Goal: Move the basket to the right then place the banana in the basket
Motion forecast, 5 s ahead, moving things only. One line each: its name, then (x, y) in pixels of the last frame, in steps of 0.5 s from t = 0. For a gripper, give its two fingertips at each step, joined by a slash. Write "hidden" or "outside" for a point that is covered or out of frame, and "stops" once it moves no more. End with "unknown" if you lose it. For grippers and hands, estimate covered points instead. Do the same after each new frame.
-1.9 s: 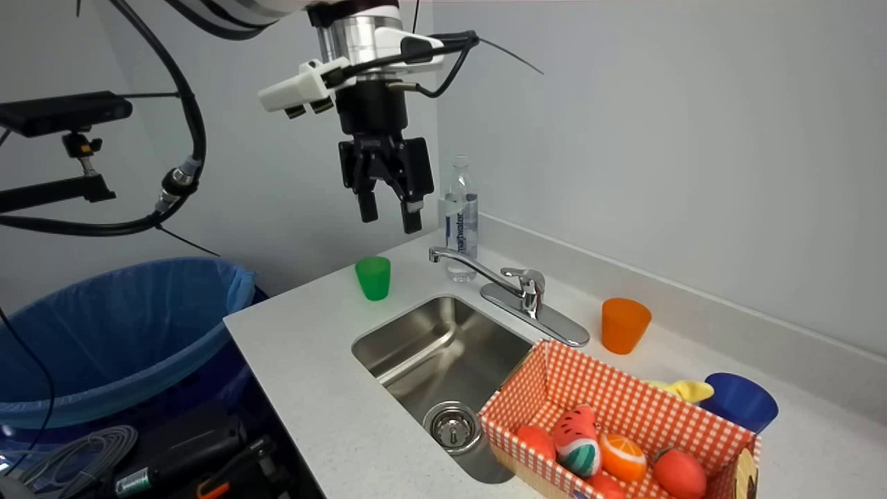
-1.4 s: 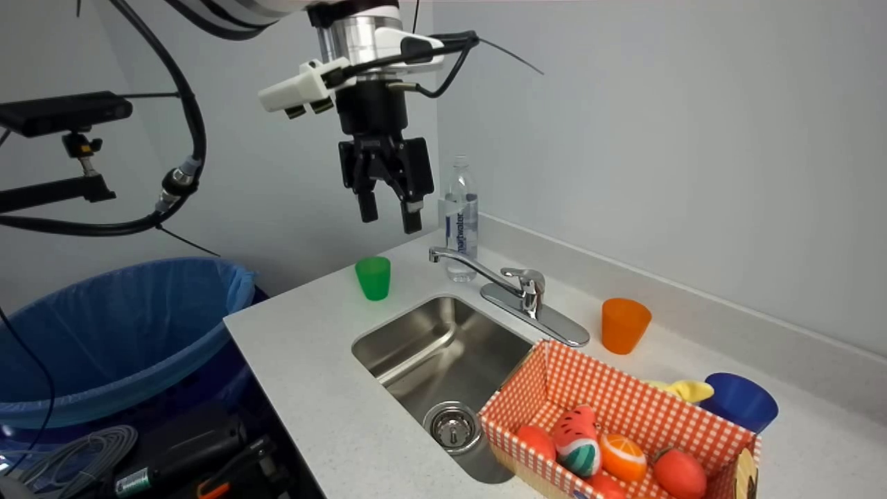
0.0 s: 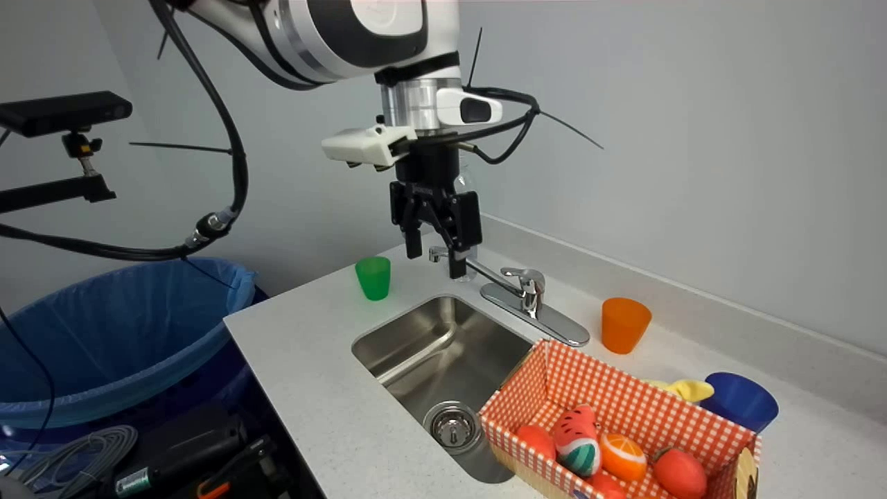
red checkered basket: (618, 438) (618, 438) (618, 438) (618, 438) (618, 438) (633, 459) (646, 481) (667, 489) (667, 486) (653, 484) (642, 482)
gripper: (456, 275)/(416, 257) (504, 319)/(460, 297) (535, 364)/(488, 339) (528, 395)/(484, 368) (526, 388)/(504, 374) (537, 388)/(534, 386) (579, 444)/(576, 442) (622, 475)/(619, 472) (602, 449)/(599, 447) (598, 423)/(566, 397) (621, 382)/(574, 339)

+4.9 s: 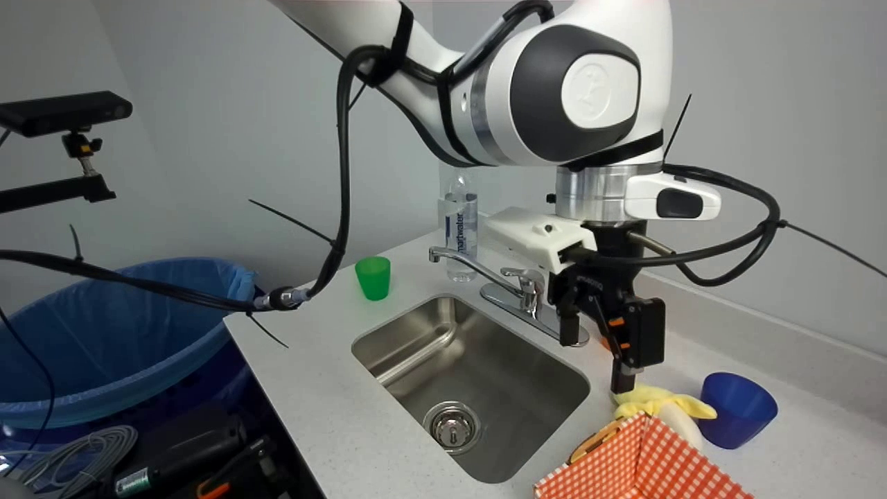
gripper: (620, 389)/(571, 346) (625, 345)/(601, 305) (635, 357)/(633, 318) (655, 375)/(657, 337) (663, 384)/(667, 348) (671, 378)/(654, 340) (685, 402)/(654, 360) (677, 434)/(644, 389) (680, 431)/(645, 391) (668, 419)/(652, 402) (669, 386)/(669, 385)

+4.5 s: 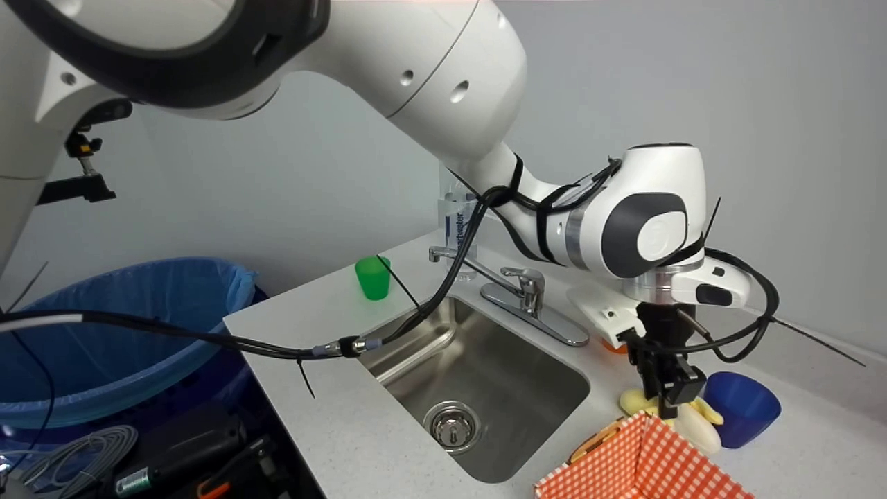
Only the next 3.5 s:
plush banana: (675, 417) (682, 404) (698, 352) (695, 327) (694, 382) (671, 426) (645, 467) (631, 489)
gripper: (668, 418)/(653, 402) (670, 383)/(669, 382) (682, 332)/(682, 332) (679, 303)/(679, 303) (670, 345)/(670, 345) (677, 436)/(677, 435) (670, 466)/(644, 431) (678, 432)/(618, 366)

